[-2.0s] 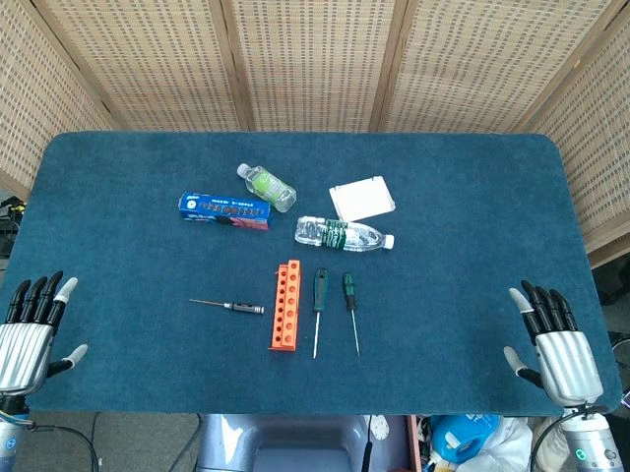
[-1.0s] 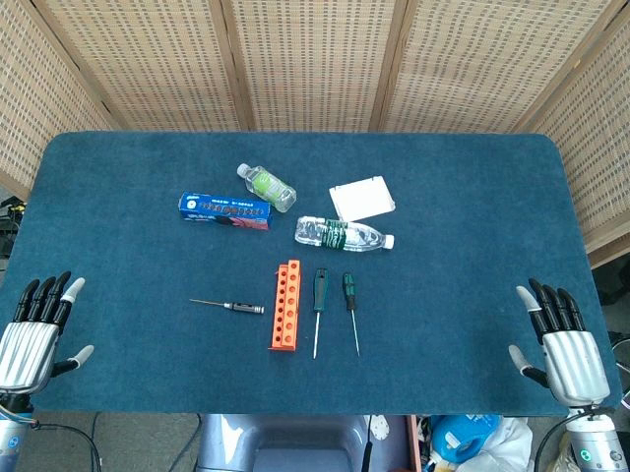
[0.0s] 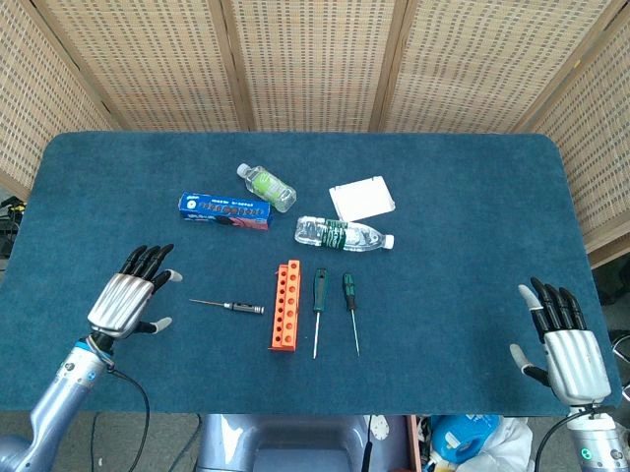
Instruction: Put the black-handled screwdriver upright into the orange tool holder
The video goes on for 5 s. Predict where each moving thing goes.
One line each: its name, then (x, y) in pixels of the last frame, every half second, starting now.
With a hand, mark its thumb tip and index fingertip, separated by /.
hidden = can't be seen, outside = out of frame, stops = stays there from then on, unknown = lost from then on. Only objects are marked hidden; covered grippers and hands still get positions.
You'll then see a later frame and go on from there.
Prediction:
black-handled screwdriver: (234, 307) (234, 307) (234, 307) (234, 307) (234, 307) (234, 307) (234, 307) (237, 302) (244, 289) (241, 276) (264, 275)
left robot hand: (169, 321)/(180, 278) (202, 315)/(214, 280) (228, 319)/(238, 290) (246, 318)/(254, 294) (251, 315)/(258, 296) (254, 317)/(260, 300) (256, 318)/(261, 302) (258, 312)/(261, 299) (258, 295)/(257, 284) (252, 277)/(247, 265) (271, 276)/(265, 264)
right robot hand: (513, 346)/(521, 287) (516, 345)/(525, 286) (518, 344)/(529, 285) stops

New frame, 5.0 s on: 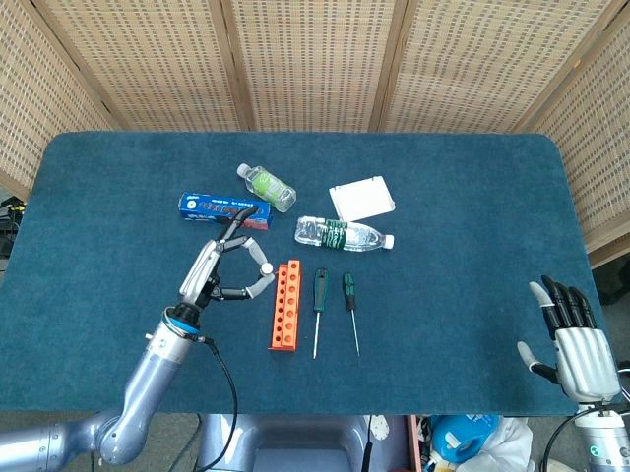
black-handled screwdriver: (264, 275) (289, 284) (296, 285) (296, 286) (296, 288) (296, 292) stops
left robot hand: (271, 276)/(265, 264) (295, 286)/(289, 273) (303, 288)/(296, 274) (304, 289)/(297, 275) (303, 291)/(297, 277) (302, 295)/(296, 281) (300, 297)/(294, 284) stops

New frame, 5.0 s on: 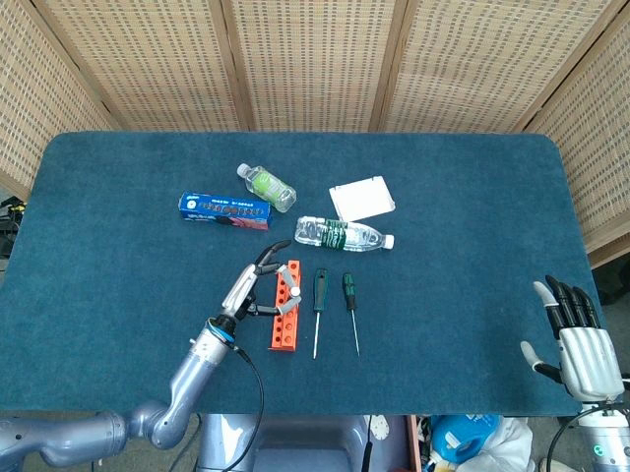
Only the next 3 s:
left robot hand: (298, 299)/(292, 286) (296, 299)/(290, 285) (298, 303)/(293, 280) (296, 307)/(293, 269) (282, 296)/(281, 244) (203, 305)/(202, 252) (111, 338)/(109, 282)

